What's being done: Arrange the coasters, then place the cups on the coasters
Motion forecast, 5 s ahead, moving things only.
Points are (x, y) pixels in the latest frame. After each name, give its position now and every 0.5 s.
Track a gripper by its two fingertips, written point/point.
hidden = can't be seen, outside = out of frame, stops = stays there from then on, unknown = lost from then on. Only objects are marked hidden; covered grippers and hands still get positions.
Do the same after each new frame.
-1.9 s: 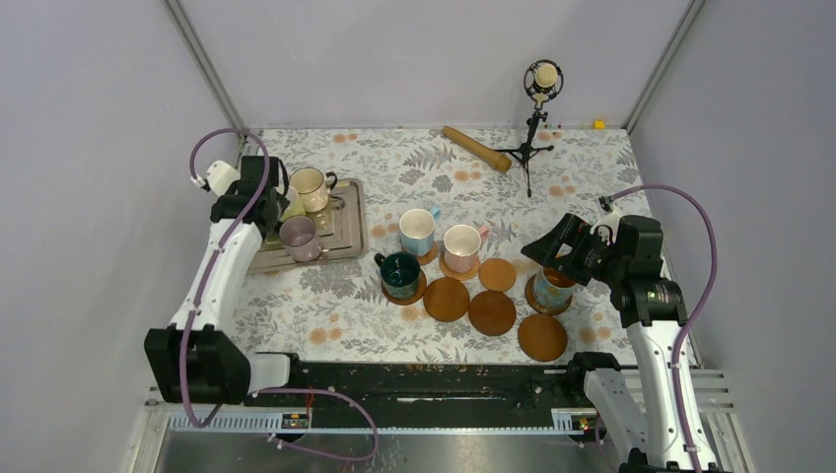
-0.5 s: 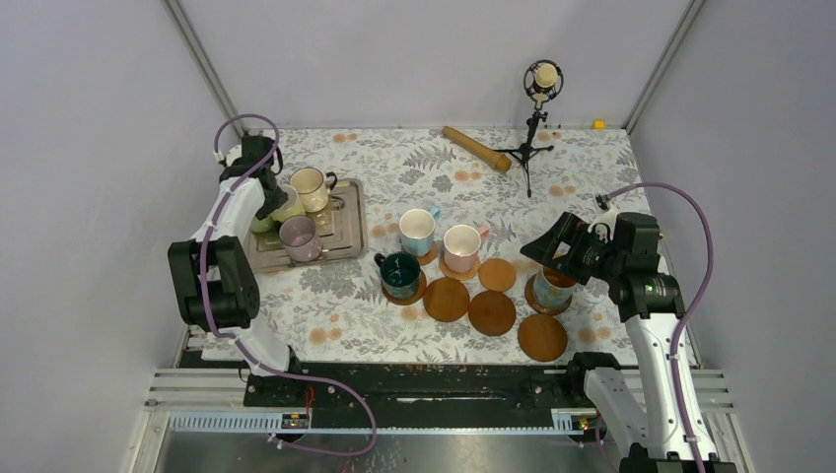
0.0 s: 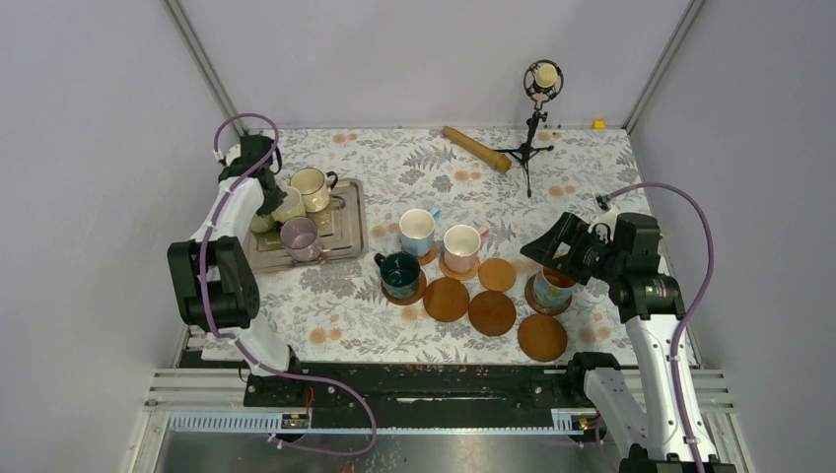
pale yellow mug: (289, 205) (298, 188) (346, 173) (441, 201) (499, 235) (509, 245) (509, 249) (508, 254) (506, 259) stops
robot's left gripper: (269, 210)/(270, 210) (259, 186)/(260, 186) (330, 174)/(331, 174) (415, 180)/(416, 180) (485, 229)/(486, 230) (490, 234)/(491, 235) (490, 239)/(491, 239) (491, 241)/(492, 241) (489, 244)/(489, 244) stops
robot's right gripper: (523, 249)/(547, 262) (525, 251)/(551, 264) (529, 231)/(553, 246) (527, 222)/(550, 239) (551, 233)/(581, 250) (587, 240)/(619, 258) stops

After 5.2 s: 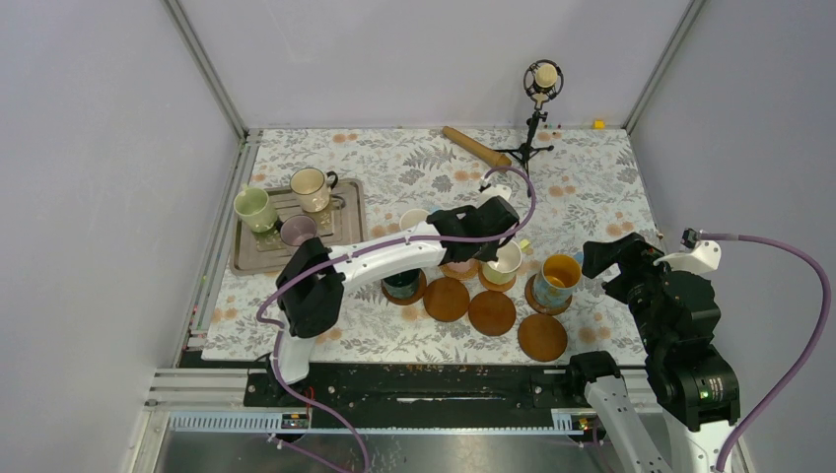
mauve mug: (300, 239) (300, 239) (300, 239) (300, 239) (301, 239) (303, 239) (304, 239) (303, 237) (320, 215) (379, 230) (431, 279)
robot's left gripper: (486, 248)/(487, 248) (482, 246)/(494, 249) (472, 207)/(502, 214) (330, 179)/(360, 173) (270, 236)/(286, 221) (281, 250)/(293, 238) (290, 247)/(291, 246) (286, 247)/(287, 246) (290, 217)/(290, 216) (362, 221)/(363, 221) (423, 275)/(424, 275)
robot's right gripper: (588, 241)/(621, 260) (588, 241)/(620, 260) (582, 244)/(615, 261) (561, 249)/(594, 263) (551, 250)/(583, 263) (551, 248)/(583, 260) (551, 248)/(583, 260) (551, 248)/(583, 260) (551, 249)/(584, 261) (557, 249)/(592, 262) (563, 252)/(598, 265)

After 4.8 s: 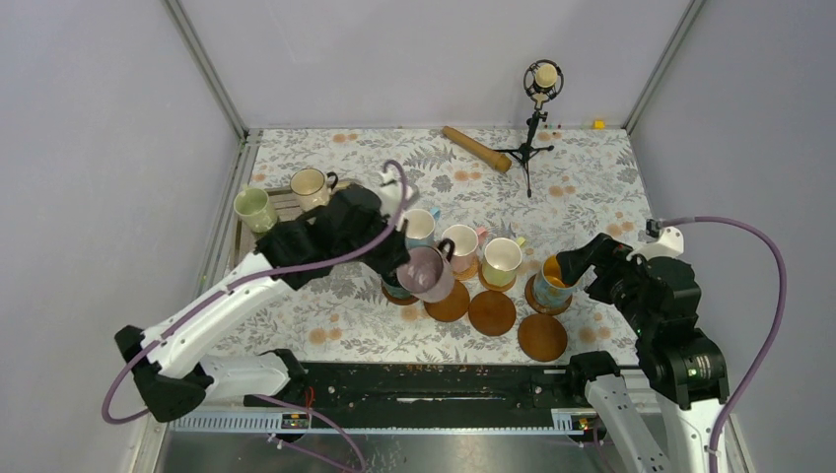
mauve mug: (426, 273) (442, 293) (450, 303) (450, 303) (449, 301) (448, 297) stops
robot's left gripper: (407, 257)/(408, 258) (436, 284)/(436, 284) (441, 285)/(441, 286) (441, 283)/(441, 284) (440, 282)/(440, 282) (439, 274)/(440, 275) (439, 274)/(440, 275) (442, 264)/(447, 270) (421, 218)/(452, 243) (308, 177)/(351, 174) (273, 182)/(298, 168)

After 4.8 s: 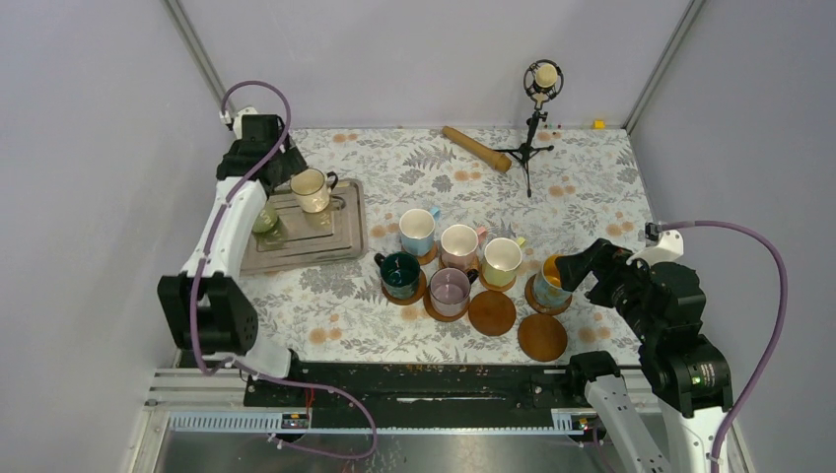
cream mug with black handle: (311, 189) (311, 190) (313, 191) (315, 191) (321, 181) (356, 175) (421, 225) (488, 280) (507, 295) (518, 304) (529, 317)
robot's left gripper: (264, 184)/(295, 167) (284, 187)/(302, 178) (288, 191)/(299, 186) (294, 195)/(295, 194) (292, 182)/(293, 181) (329, 170)/(330, 170) (392, 211)/(393, 211) (462, 270)/(463, 271) (489, 286)/(490, 286) (491, 295)/(492, 295) (501, 305)/(502, 305)
robot's right gripper: (558, 257)/(593, 268) (554, 257)/(589, 266) (553, 257)/(587, 267) (552, 258)/(587, 267) (552, 258)/(587, 267) (554, 260)/(589, 270) (558, 262)/(593, 274) (579, 250)/(614, 263) (581, 257)/(616, 269) (587, 262)/(622, 273) (590, 263)/(625, 274)

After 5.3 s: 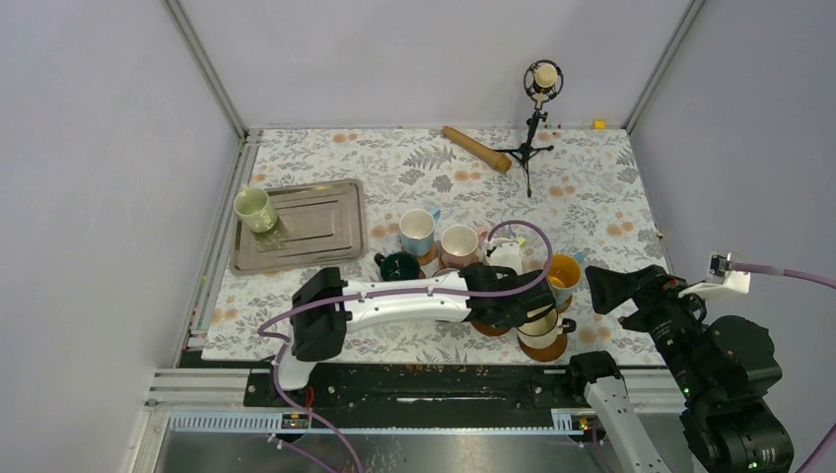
robot's left gripper: (513, 316)/(514, 316) (521, 322)/(522, 322) (522, 323)/(523, 323) (521, 320)/(522, 320) (522, 320)/(522, 320) (520, 320)/(523, 320) (521, 320)/(524, 320) (526, 321)/(529, 321) (526, 320)/(530, 320) (528, 319)/(536, 319) (517, 314)/(534, 314)

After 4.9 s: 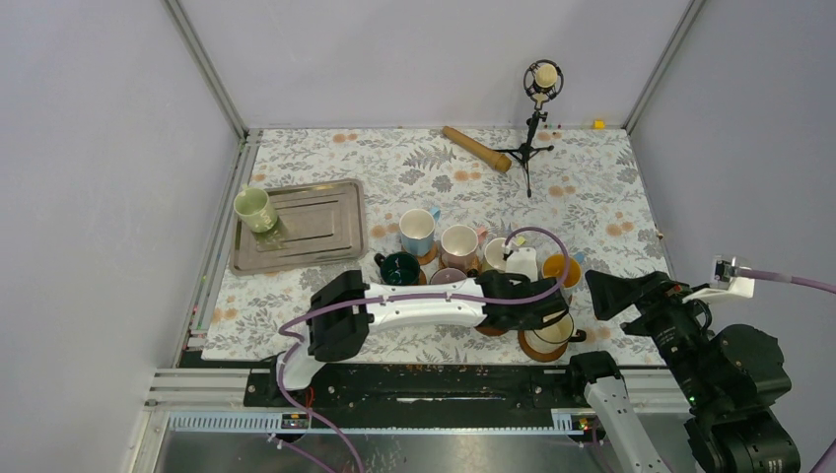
light green mug: (256, 210) (256, 210) (256, 210) (256, 210) (256, 208) (256, 206) (256, 204) (258, 204) (264, 203) (267, 194) (298, 183)
robot's left gripper: (521, 317)/(533, 317) (477, 253)/(522, 249) (314, 202)/(346, 179) (247, 232)/(258, 210) (243, 228)/(251, 211) (243, 222)/(250, 205) (246, 220)/(252, 205) (247, 218)/(251, 209) (249, 217)/(249, 216) (250, 210)/(250, 209) (285, 195)/(286, 195)
robot's right gripper: (590, 268)/(624, 276) (570, 270)/(603, 279) (562, 272)/(595, 280) (558, 270)/(591, 276) stops

